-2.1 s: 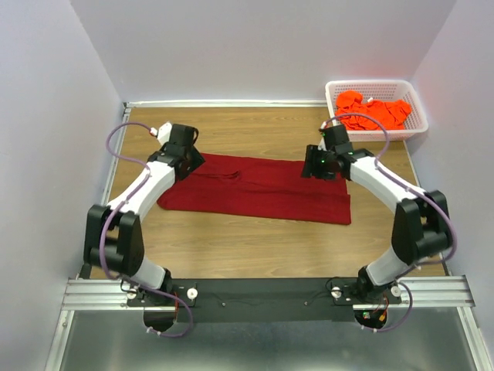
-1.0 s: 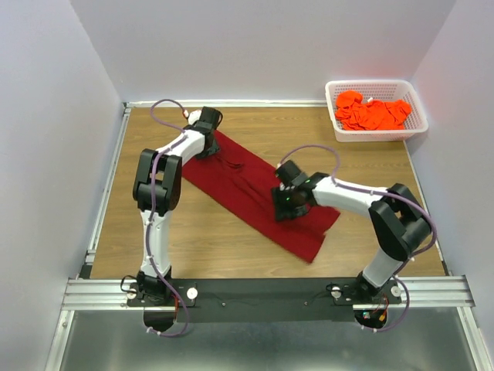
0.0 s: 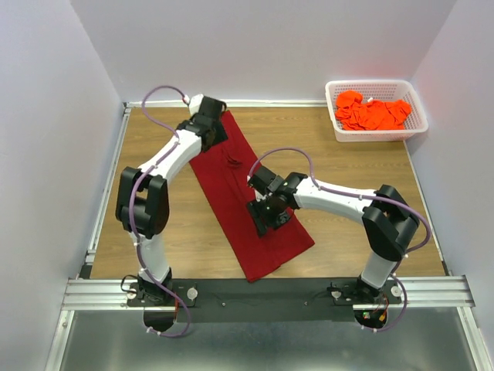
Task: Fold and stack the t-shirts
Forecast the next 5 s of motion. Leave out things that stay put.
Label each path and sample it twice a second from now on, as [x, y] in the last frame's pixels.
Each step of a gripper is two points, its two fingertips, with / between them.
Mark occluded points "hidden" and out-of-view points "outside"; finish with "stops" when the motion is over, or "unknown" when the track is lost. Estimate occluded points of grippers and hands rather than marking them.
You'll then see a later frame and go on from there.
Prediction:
dark red t-shirt: [245, 198] [244, 195] [245, 186] [246, 179] [246, 179] [246, 179] [246, 179] [246, 179] [246, 179] [247, 181] [250, 187]
robot's left gripper: [205, 145]/[220, 138] [214, 163]/[228, 157] [226, 146]/[236, 143] [229, 139]/[249, 135] [207, 119]/[229, 111] [201, 217]/[221, 210] [206, 235]/[226, 226] [209, 248]/[229, 241] [214, 256]/[227, 251] [220, 254]/[226, 252] [228, 262]/[228, 262]
robot's right gripper: [258, 236]/[273, 229] [261, 241]/[276, 234] [252, 241]/[266, 233] [242, 234]/[260, 226] [256, 218]/[277, 213] [285, 232]/[298, 230] [284, 236]/[295, 234] [290, 238]/[291, 238] [291, 238]/[291, 238] [290, 238]/[290, 238] [296, 247]/[296, 247]

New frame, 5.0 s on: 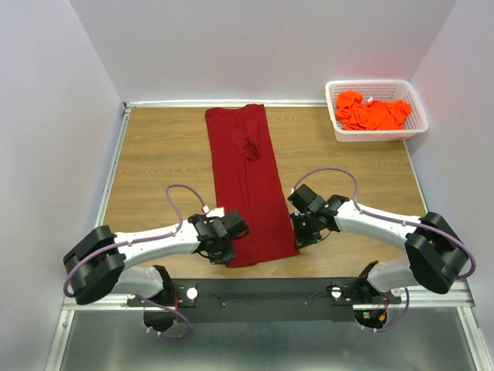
dark red t-shirt: [250, 187] [247, 167] [245, 158] [245, 157] [245, 157] [245, 157] [245, 156] [244, 155] [244, 158] [243, 164] [243, 166]
robot's left gripper: [228, 262]/[228, 262] [222, 214]/[222, 214] [215, 178]/[215, 178] [216, 174]/[216, 174] [216, 175]/[216, 175] [206, 169]/[222, 162] [231, 202]/[234, 201] [233, 203]/[236, 202] [233, 208]/[235, 207] [224, 213]/[232, 210] [213, 181]/[216, 179]
robot's right gripper: [296, 247]/[296, 247] [290, 192]/[290, 192] [283, 169]/[283, 169] [282, 165]/[282, 165] [280, 166]/[280, 166] [270, 162]/[283, 160] [253, 175]/[257, 174] [250, 180]/[253, 180] [246, 160]/[250, 160] [257, 152]/[264, 152] [263, 167]/[267, 168]

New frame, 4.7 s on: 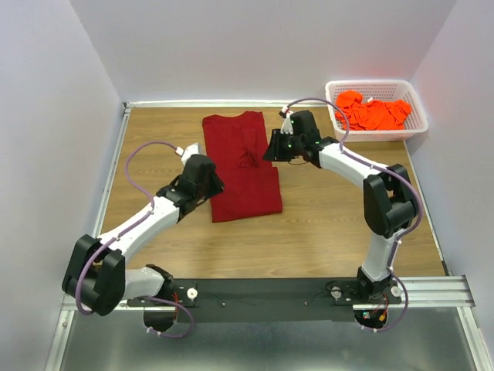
robot's left gripper: [217, 187]/[224, 184] [213, 180]/[215, 178] [209, 177]/[215, 174] [234, 209]/[237, 208] [232, 213]/[234, 212] [232, 213]/[234, 212] [229, 214]/[231, 213] [226, 215]/[228, 214] [218, 215]/[226, 211] [225, 188]/[237, 184] [224, 193]/[235, 190]
robot's right gripper: [262, 158]/[268, 158] [267, 170]/[270, 171] [266, 171]/[269, 172] [251, 208]/[253, 209] [255, 211]/[256, 211] [269, 199]/[270, 199] [280, 205]/[281, 206] [284, 207]/[285, 208] [288, 196]/[290, 197] [269, 148]/[276, 149] [259, 155]/[262, 155]

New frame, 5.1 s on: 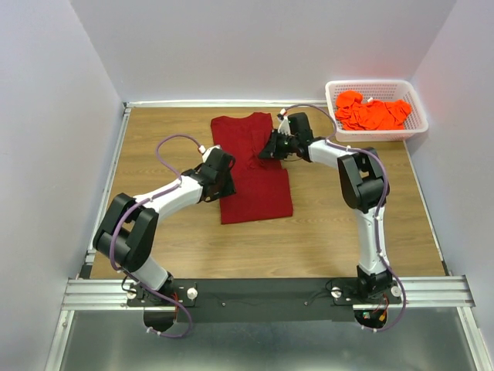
dark red t-shirt: [251, 169] [251, 169] [250, 169] [254, 171] [257, 172] [267, 175] stops
robot's left gripper: [223, 195]/[234, 191] [222, 200]/[232, 196] [222, 201]/[232, 198] [221, 203]/[231, 199] [233, 213]/[243, 210] [243, 220]/[253, 217] [233, 207]/[248, 201] [227, 222]/[243, 216] [225, 223]/[241, 219] stops
robot's right gripper: [258, 156]/[260, 156] [254, 162]/[256, 162] [253, 163]/[255, 163] [250, 163]/[254, 163] [258, 167]/[263, 166] [270, 170]/[276, 169] [278, 163]/[293, 162] [298, 213]/[318, 214] [301, 222]/[313, 223] [296, 222]/[305, 223] [298, 224]/[298, 224]

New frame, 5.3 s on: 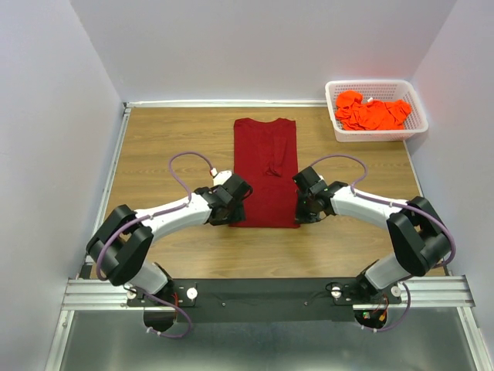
dark red t-shirt: [266, 174] [266, 174] [266, 174] [267, 185] [268, 196] [266, 181] [266, 176] [266, 174] [266, 173] [263, 171] [262, 171]
robot's left gripper: [224, 222]/[241, 218] [224, 224]/[238, 221] [232, 222]/[238, 221] [233, 230]/[233, 230] [231, 242]/[231, 242] [228, 182]/[228, 182] [234, 163]/[234, 163] [234, 168]/[234, 168] [232, 171]/[232, 171] [229, 170]/[229, 170] [215, 168]/[229, 162]
robot's right gripper: [298, 224]/[298, 224] [298, 224]/[298, 224] [297, 223]/[297, 223] [301, 231]/[301, 231] [309, 230]/[309, 230] [303, 179]/[303, 179] [302, 170]/[302, 170] [300, 168]/[300, 168] [295, 154]/[295, 154] [291, 152]/[293, 152] [288, 148]/[301, 149]

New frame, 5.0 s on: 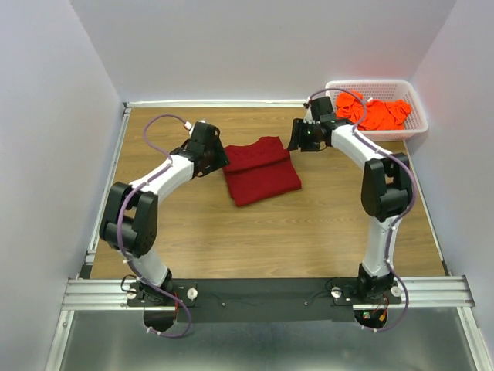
robot's left gripper: [215, 168]/[229, 162] [218, 167]/[238, 163] [249, 166]/[266, 169] [253, 158]/[266, 162] [221, 136]/[237, 135] [241, 169]/[256, 167] [238, 197]/[253, 195] [243, 158]/[256, 156] [238, 158]/[248, 156] [233, 156]/[245, 153] [239, 205]/[241, 204]
robot's right gripper: [288, 148]/[301, 149] [284, 158]/[300, 162] [281, 165]/[286, 167] [281, 170]/[285, 171] [280, 171]/[284, 172] [279, 172]/[283, 174] [284, 200]/[289, 202] [273, 160]/[277, 162] [280, 159]/[283, 161] [262, 161]/[264, 162] [252, 201]/[254, 202]

